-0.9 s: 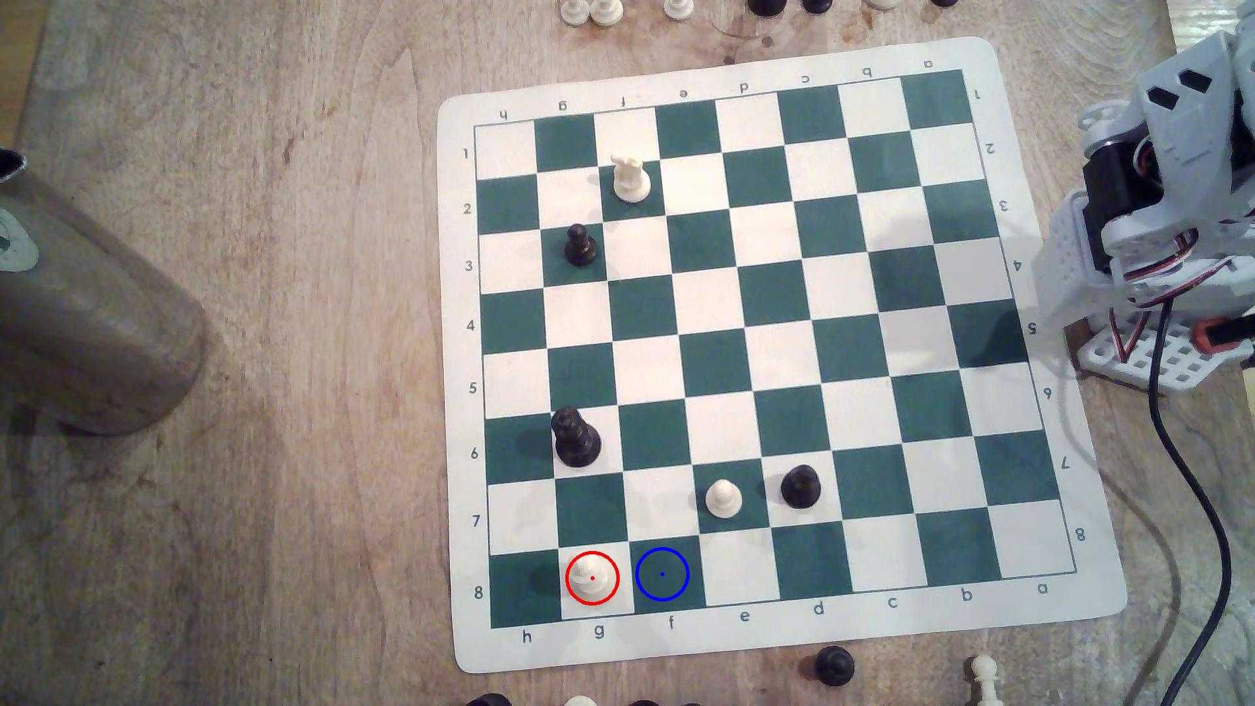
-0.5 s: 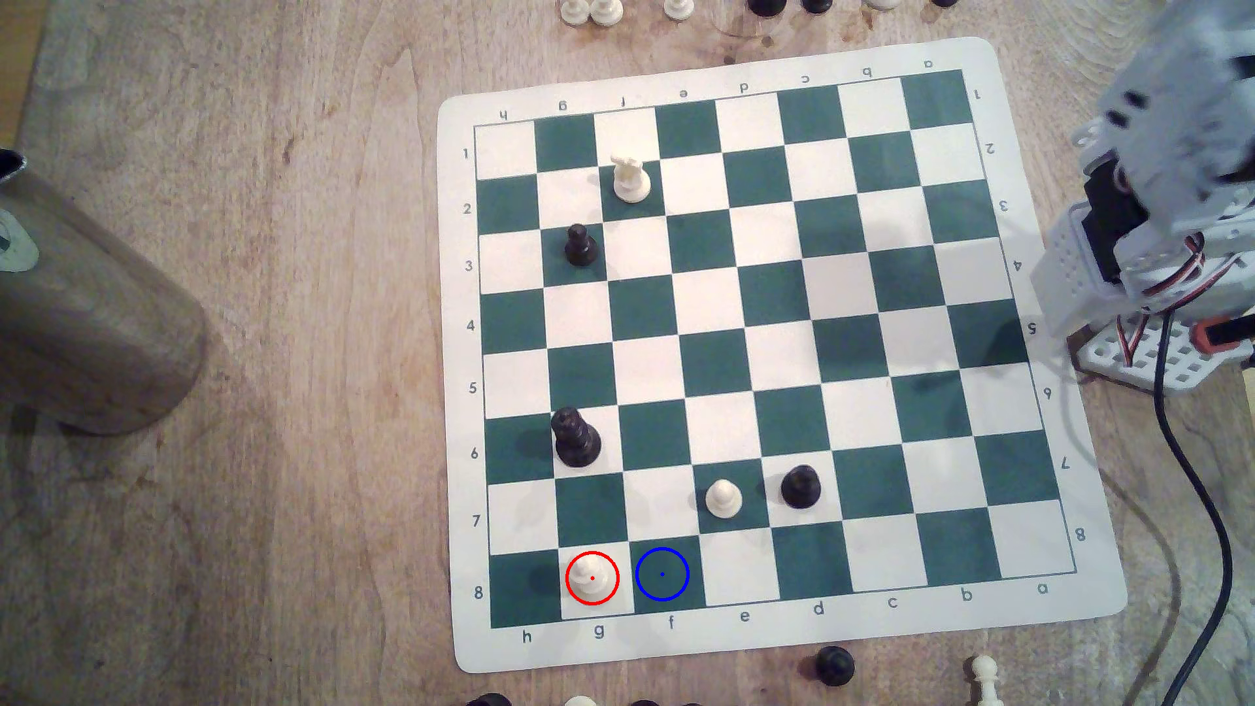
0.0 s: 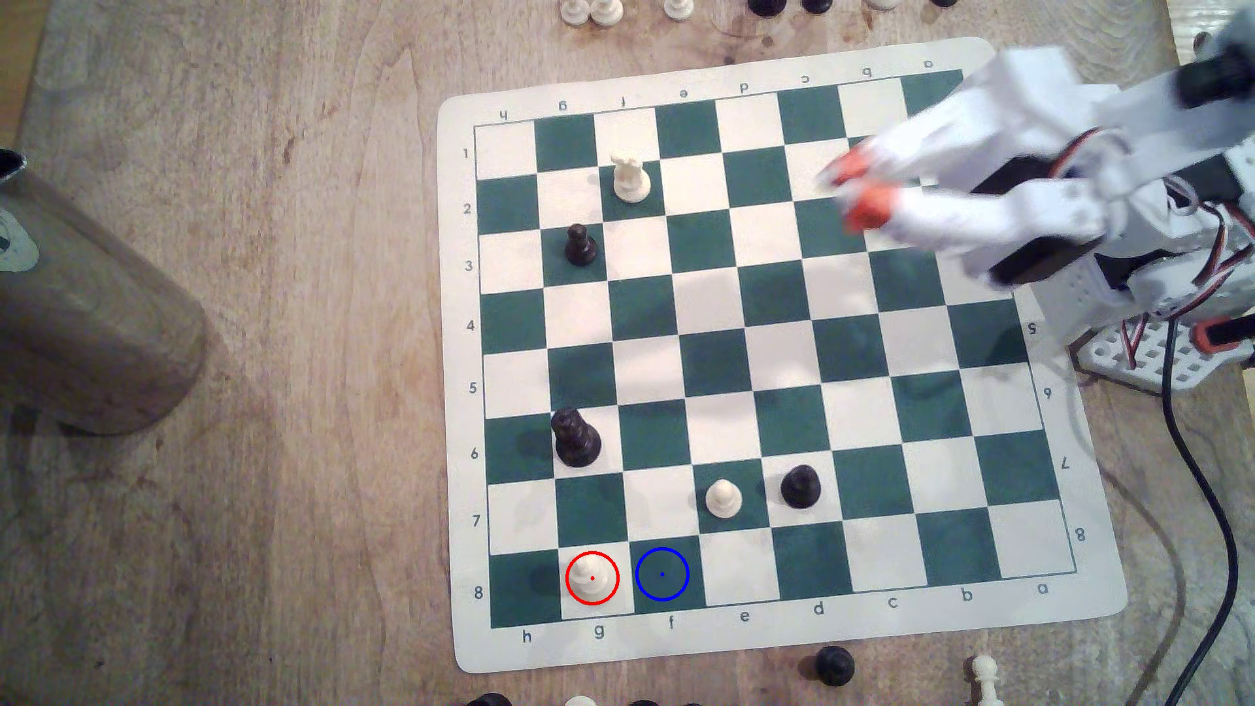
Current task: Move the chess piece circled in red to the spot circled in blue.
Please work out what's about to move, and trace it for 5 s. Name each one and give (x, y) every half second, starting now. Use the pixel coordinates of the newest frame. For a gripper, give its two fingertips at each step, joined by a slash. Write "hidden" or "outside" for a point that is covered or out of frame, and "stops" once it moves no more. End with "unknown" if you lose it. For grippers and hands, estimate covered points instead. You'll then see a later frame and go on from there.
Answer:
white chess pawn: (590, 578) (590, 578) (590, 578) (590, 578) (590, 578) (590, 577) (587, 572) (586, 568) (625, 556) (657, 555) (663, 557)
gripper: (825, 191)/(825, 191) (719, 379)/(732, 406) (637, 471)/(653, 506) (598, 529)/(616, 568) (586, 554)/(605, 592) (565, 565)/(580, 597) (571, 564)/(584, 590) (574, 561)/(582, 578) (614, 555)/(623, 573) (638, 548)/(647, 565) (643, 547)/(651, 564)

